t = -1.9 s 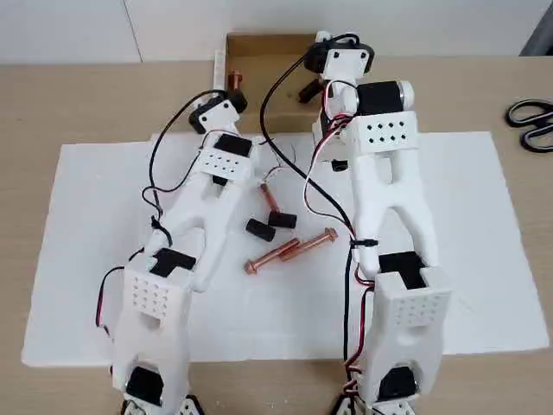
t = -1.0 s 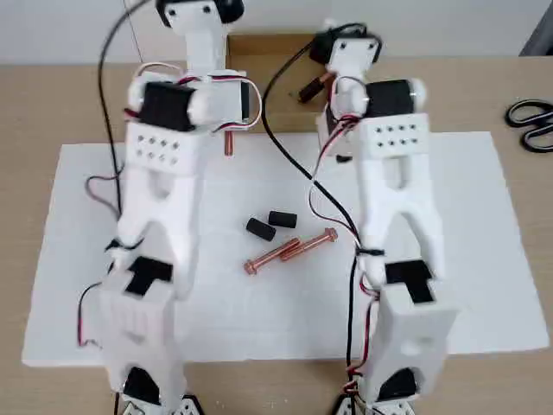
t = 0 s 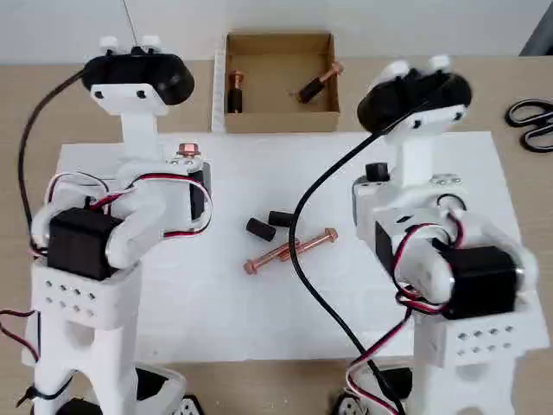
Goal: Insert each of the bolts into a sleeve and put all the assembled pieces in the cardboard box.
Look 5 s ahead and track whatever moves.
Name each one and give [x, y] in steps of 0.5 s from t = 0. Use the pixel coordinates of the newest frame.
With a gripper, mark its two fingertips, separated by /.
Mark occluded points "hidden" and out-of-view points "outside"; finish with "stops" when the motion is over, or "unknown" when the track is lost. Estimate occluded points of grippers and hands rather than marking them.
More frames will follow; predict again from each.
copper bolt: [189, 187] [196, 190] [216, 183] [239, 174] [257, 172] [266, 178] [275, 184] [281, 184] [286, 184] stops
black sleeve: [377, 179] [358, 180] hidden hidden hidden hidden [310, 227] [307, 229] [303, 231] stops
left gripper: [181, 166]/[197, 166] [189, 169]/[203, 169] [209, 162]/[224, 162] [232, 153]/[247, 153] [250, 151]/[264, 152] [259, 161]/[274, 162] [269, 170]/[283, 171] [275, 171]/[289, 172] [281, 172]/[296, 173] stops
right gripper: [364, 180]/[389, 178] [347, 181]/[369, 179] [337, 188]/[357, 184] [328, 196]/[348, 191] [320, 204]/[339, 197] [310, 217]/[330, 210] [300, 230]/[320, 222] [297, 232]/[316, 224] [293, 234]/[313, 226] stops

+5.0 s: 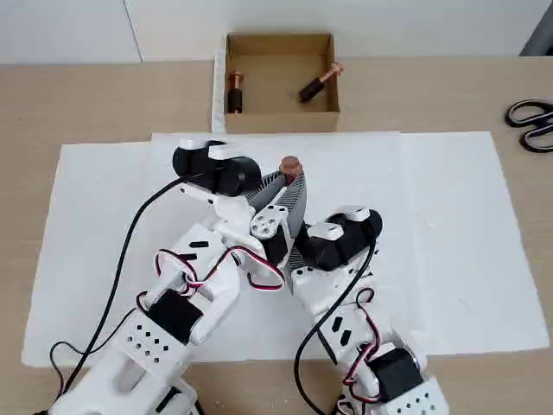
copper bolt: [289, 184] [288, 185] [285, 184] [283, 185] [286, 186] [286, 186] [287, 193] [287, 202] [286, 213] [285, 220] [286, 225]
left gripper: [283, 172]/[298, 173] [283, 174]/[297, 174] [280, 172]/[294, 172] [278, 173]/[292, 174] [281, 174]/[296, 175] [281, 174]/[296, 175] [281, 182]/[296, 183] [282, 192]/[297, 193] [281, 205]/[296, 206] [280, 213]/[295, 215] [273, 218]/[294, 222]

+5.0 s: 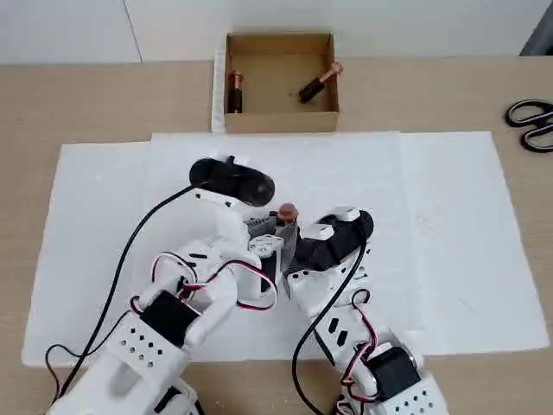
copper bolt: [286, 224] [292, 234] [296, 233] [339, 228] hidden hidden hidden hidden hidden [293, 62] [293, 80]
black sleeve: hidden [294, 237] [297, 235] [339, 231] [364, 184] [328, 98] [301, 64] [292, 67] hidden hidden hidden
left gripper: [273, 218]/[294, 221] [265, 226]/[296, 233] [225, 203]/[259, 207] [158, 196]/[191, 188] [150, 218]/[173, 214] [146, 221]/[171, 216] [145, 221]/[172, 216] [145, 221]/[172, 216] [145, 221]/[172, 216] [145, 221]/[172, 216] [141, 222]/[166, 217]
right gripper: [284, 239]/[303, 230] [285, 239]/[304, 230] [287, 235]/[308, 227] [328, 232]/[348, 227] [352, 181]/[374, 178] [317, 96]/[337, 93] [292, 63]/[309, 60] [284, 63]/[300, 60] [284, 56]/[301, 54] [285, 60]/[302, 58] [292, 83]/[312, 81]

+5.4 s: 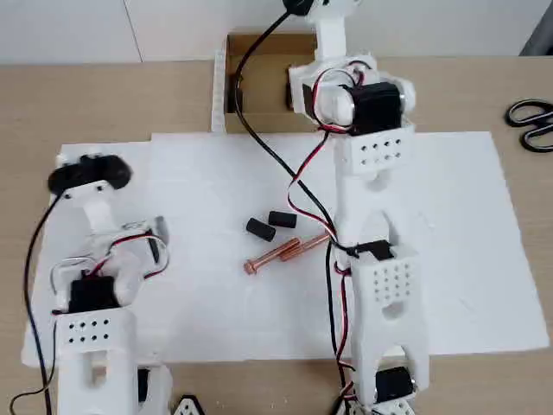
black sleeve: [283, 220] [283, 220] hidden hidden hidden hidden hidden [328, 185] [357, 187] [406, 187] [434, 190]
black sleeve: [260, 229] [260, 229] [260, 229] [260, 229] [260, 229] [254, 239] [250, 246] [251, 246] [251, 246] [251, 246] hidden
left gripper: [137, 223]/[161, 217] [65, 242]/[85, 235] [63, 251]/[83, 244] [62, 260]/[81, 252] [60, 269]/[79, 261] [60, 269]/[79, 261] [61, 268]/[79, 261] [64, 266]/[83, 258] [120, 239]/[141, 237] [204, 220]/[223, 226] [256, 216]/[273, 229]
right gripper: [298, 91]/[321, 88] [316, 132]/[339, 129] [305, 164]/[316, 154] [293, 195]/[293, 178] [282, 227]/[270, 203] [273, 233]/[268, 207] [283, 223]/[285, 206] [309, 195]/[322, 188] [348, 184]/[366, 182] [398, 182]/[416, 184] [426, 185]/[443, 188]

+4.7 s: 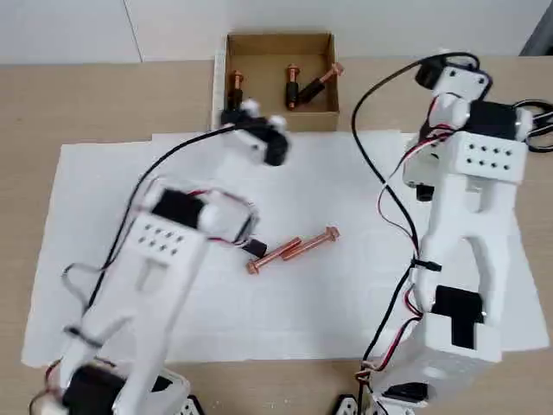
black sleeve: [426, 187] [439, 192] [453, 198] [455, 199] [455, 199] [455, 199] [413, 175] [399, 185] [395, 180] hidden [319, 207]
copper bolt: [311, 244] [311, 244] [311, 244] hidden hidden hidden [263, 155] [222, 161] [207, 179] [205, 183] [211, 177]
left gripper: [237, 213]/[255, 223] [269, 219]/[285, 233] [301, 225]/[315, 243] [313, 232]/[321, 245] [315, 223]/[321, 232] [314, 201]/[321, 210] [264, 143]/[274, 150] [223, 144]/[236, 150] [208, 158]/[221, 163] [204, 162]/[218, 166] [206, 157]/[221, 159]
right gripper: [417, 182]/[435, 184] [431, 187]/[449, 190] [445, 192]/[462, 196] [448, 193]/[465, 197] [448, 193]/[465, 197] [448, 193]/[465, 197] [403, 170]/[423, 172] [385, 184]/[411, 183] [362, 180]/[387, 176] [328, 191]/[350, 185] [307, 206]/[329, 199]

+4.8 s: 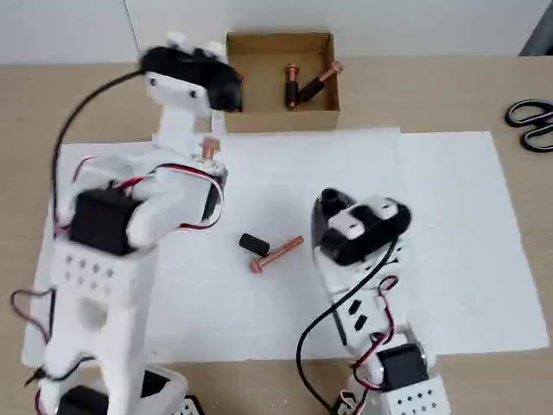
black sleeve: [331, 202] [302, 213] [290, 222] [283, 228] [277, 231] [273, 233] [268, 237] [265, 239] hidden hidden hidden
copper bolt: [204, 182] [221, 168] [244, 179] [255, 192] [255, 192] [256, 191] [256, 192] [257, 195] [258, 203] [260, 211] [260, 220]
left gripper: [200, 161]/[215, 163] [215, 151]/[231, 153] [235, 169]/[252, 170] [246, 185]/[262, 186] [247, 185]/[263, 186] [247, 183]/[263, 185] [247, 184]/[264, 186] [248, 188]/[264, 190] [250, 196]/[266, 198] [251, 204]/[268, 206] [246, 212]/[269, 216]
right gripper: [319, 201]/[341, 196] [290, 212]/[311, 204] [278, 220]/[298, 211] [272, 226]/[292, 217] [266, 230]/[286, 220] [262, 232]/[283, 222] [258, 236]/[278, 225] stops

